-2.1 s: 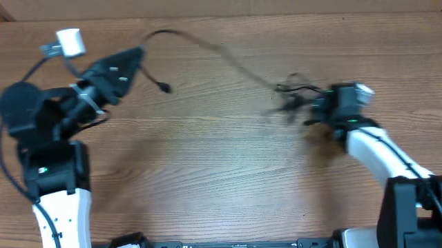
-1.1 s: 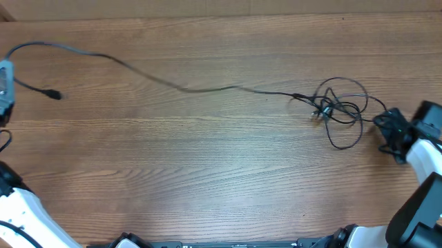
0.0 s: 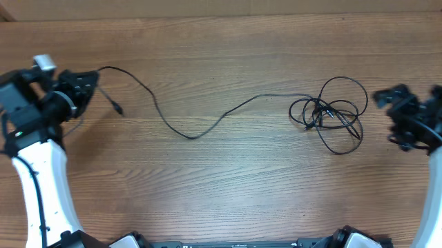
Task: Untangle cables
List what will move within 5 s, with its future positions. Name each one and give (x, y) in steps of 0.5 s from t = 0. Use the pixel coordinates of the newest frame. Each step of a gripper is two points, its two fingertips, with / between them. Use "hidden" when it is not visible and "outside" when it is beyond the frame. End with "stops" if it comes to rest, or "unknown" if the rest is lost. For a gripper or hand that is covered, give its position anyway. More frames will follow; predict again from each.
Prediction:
long black cable: (206, 116) (224, 122) (229, 125) (231, 126) (230, 126) (230, 126) (231, 127) (231, 127) (227, 130) (235, 132) (240, 134)
short black cable: (331, 116) (331, 116) (331, 115) (331, 114) (331, 114) (331, 114) (331, 114) (331, 114) (330, 114) (312, 109) (300, 108)
black cable with silver plugs: (334, 112) (334, 112) (334, 110) (334, 108) (334, 108) (334, 108) (334, 108) (334, 108) (333, 107) (314, 101) (301, 97)
robot's left gripper: (98, 75)/(98, 75) (139, 88)/(139, 88) (145, 105)/(145, 105) (154, 111)/(154, 111) (151, 108)/(151, 108) (152, 112)/(152, 112) (152, 115)/(152, 115) (153, 117)/(153, 117) (151, 109)/(151, 109) (181, 105)/(181, 105) (193, 106)/(193, 106)
robot's right gripper: (371, 95)/(389, 124) (272, 77)/(288, 99) (271, 69)/(282, 86) (266, 71)/(266, 71) (217, 110)/(218, 109) (256, 81)/(281, 89) (260, 73)/(282, 82) (251, 77)/(260, 81) (237, 98)/(237, 98) (208, 112)/(213, 111) (203, 123)/(209, 119)

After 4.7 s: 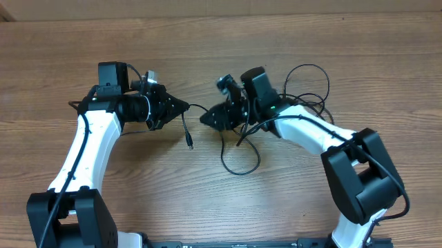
long black cable: (239, 133) (240, 134) (226, 105) (254, 86) (364, 108) (431, 128) (434, 146) (437, 164) (438, 167) stops
short black cable: (305, 107) (297, 108) (255, 110) (208, 111) (219, 109) (225, 108) stops
black cable with silver plugs: (306, 98) (297, 97) (253, 101) (198, 105) (198, 103) stops
robot's left gripper: (188, 106)/(188, 106) (189, 110)/(192, 103) (177, 120)/(193, 97) (176, 128)/(192, 104) (166, 136)/(186, 112) (154, 137)/(177, 115) (153, 137)/(176, 115) (153, 137)/(176, 115) (153, 137)/(176, 115) (152, 133)/(175, 111) (112, 139)/(133, 113)
robot's right gripper: (202, 119)/(213, 113) (214, 128)/(214, 128) (196, 73)/(197, 73) (240, 61)/(240, 61) (387, 51)/(387, 51) outside outside outside (416, 36)/outside (308, 63)/(339, 81) (209, 95)/(237, 95)

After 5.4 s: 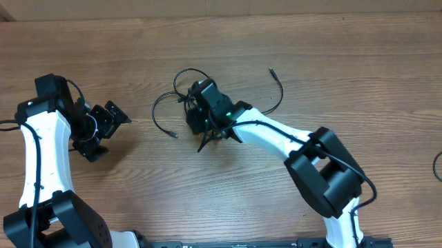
short black cable: (225, 108) (221, 107) (220, 116) (235, 105) (236, 124) (239, 131) (239, 125) (240, 122) (241, 115) (242, 101) (235, 90)
black cable with silver plugs: (194, 103) (189, 103) (189, 125) (217, 114) (197, 139) (189, 138) (209, 101) (213, 93) (216, 81) (207, 74) (189, 75)
robot's left gripper: (109, 149)/(130, 121) (131, 138)/(154, 114) (173, 125)/(203, 112) (164, 140)/(187, 132) (151, 143)/(174, 131) (167, 132)/(168, 132) (184, 95)/(185, 95) (197, 87)/(198, 86) (205, 78)/(206, 78) (171, 56)/(172, 56) (138, 60)/(139, 59)
robot's right gripper: (191, 119)/(197, 117) (197, 92)/(197, 92) (201, 85)/(201, 85) (285, 37)/(285, 37) (363, 29)/(363, 29) (324, 62)/(342, 67) (268, 81)/(292, 82) (222, 103)/(250, 108) (220, 97)/(246, 114) (236, 117)/(264, 130) (285, 106)/(314, 123)

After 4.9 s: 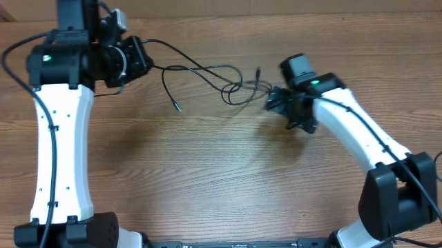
short black cable: (245, 90) (193, 92) (209, 95) (224, 101) (242, 107) (248, 114) (206, 128) (209, 117) (211, 119) (214, 124) (264, 110)
black cable with silver plugs: (195, 74) (166, 76) (193, 76) (200, 79) (202, 81) (196, 84) (156, 89) (188, 88) (200, 84) (204, 72) (178, 56)
robot's left gripper: (148, 62)/(149, 62) (148, 59)/(149, 59) (181, 65)/(182, 65) (201, 71)/(202, 70) (177, 66)/(178, 66) (145, 72)/(146, 71) (110, 69)/(111, 68) (169, 41)/(170, 41) (175, 30)/(175, 30) (182, 8)/(183, 8) (113, 24)/(114, 23)
robot's right gripper: (273, 108)/(303, 123) (251, 97)/(277, 110) (221, 86)/(232, 108) (215, 77)/(221, 104) (222, 112)/(222, 112) (277, 112)/(277, 112) (321, 105)/(330, 115) (271, 92)/(293, 101) (227, 87)/(251, 79) (201, 101)/(227, 98) (286, 95)/(316, 105)

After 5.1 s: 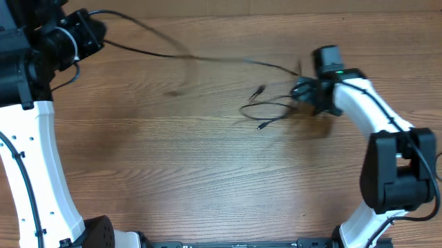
short black cable: (274, 107) (286, 113) (291, 135) (288, 138) (288, 138) (288, 138) (301, 125) (349, 97) (422, 75) hidden hidden
black cable with silver plugs: (173, 52) (146, 66) (202, 79) (216, 99) (218, 105) (218, 105) (218, 105) (218, 105) (218, 105) (227, 102) (237, 99)
robot's left gripper: (102, 28)/(102, 28) (98, 42)/(99, 42) (160, 70)/(161, 69) (185, 98)/(186, 97) (183, 106)/(184, 106) (181, 106)/(181, 106) (180, 108)/(181, 108) (180, 109)/(180, 108) (179, 110)/(180, 109) (180, 109)/(181, 108) (200, 100)/(201, 100)
robot's right gripper: (300, 94)/(329, 105) (296, 95)/(324, 104) (302, 91)/(332, 105) (288, 104)/(317, 121) (269, 109)/(294, 121) (264, 123)/(278, 128) (277, 119)/(277, 119) (371, 40)/(371, 40) outside (403, 45)/(433, 58) (388, 29)/(422, 51)

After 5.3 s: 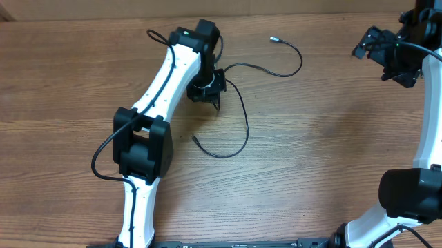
black cable with silver plugs: (243, 96) (243, 96) (243, 96) (244, 97) (247, 101) (261, 99) (268, 92) stops
robot's left gripper: (216, 101)/(216, 101) (214, 102)/(215, 101) (213, 101)/(214, 101) (212, 102)/(213, 102) (221, 111)/(221, 111) (245, 111)/(254, 110) (206, 109)/(239, 111) (183, 72)/(221, 70) (156, 68)/(197, 64) (119, 92)/(164, 84) (89, 128)/(130, 109)
robot's right gripper: (355, 54)/(388, 74) (330, 88)/(363, 107) (305, 111)/(337, 126) (303, 80)/(333, 94) (303, 78)/(333, 91) (303, 78)/(333, 91) (303, 78)/(333, 91) (303, 78)/(333, 91) (296, 70)/(322, 84) (272, 75)/(299, 87) (258, 91)/(288, 103)

